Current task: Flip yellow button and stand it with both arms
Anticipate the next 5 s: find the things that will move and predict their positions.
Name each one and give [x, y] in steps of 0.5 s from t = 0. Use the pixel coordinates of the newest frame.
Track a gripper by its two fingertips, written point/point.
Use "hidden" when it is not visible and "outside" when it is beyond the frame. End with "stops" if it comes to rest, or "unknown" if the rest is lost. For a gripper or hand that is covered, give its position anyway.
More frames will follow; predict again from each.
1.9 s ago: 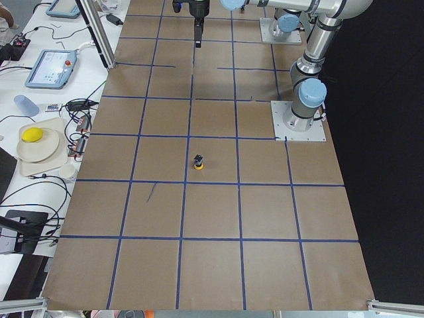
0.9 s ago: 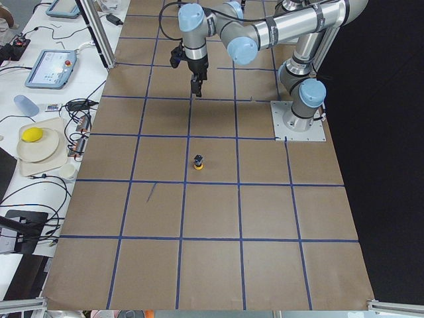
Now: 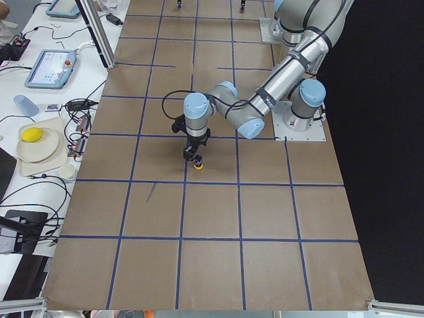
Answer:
robot's left gripper: [193, 160]/[204, 146] [190, 165]/[203, 152] [191, 167]/[203, 154] [192, 166]/[201, 156] [192, 162]/[198, 157] [192, 134]/[197, 129] [197, 87]/[201, 80] [196, 42]/[197, 34] outside outside outside

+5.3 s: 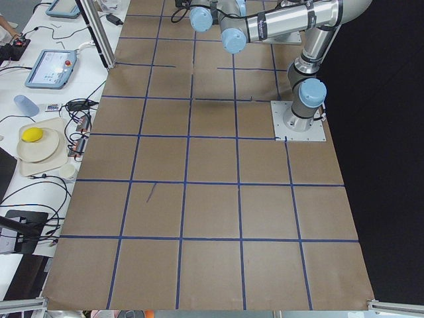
robot's left gripper: outside outside outside outside outside outside [198, 12]/outside [195, 36]/[195, 18] [196, 52]/[197, 38] [203, 54]/[203, 41] [200, 51]/[201, 39]

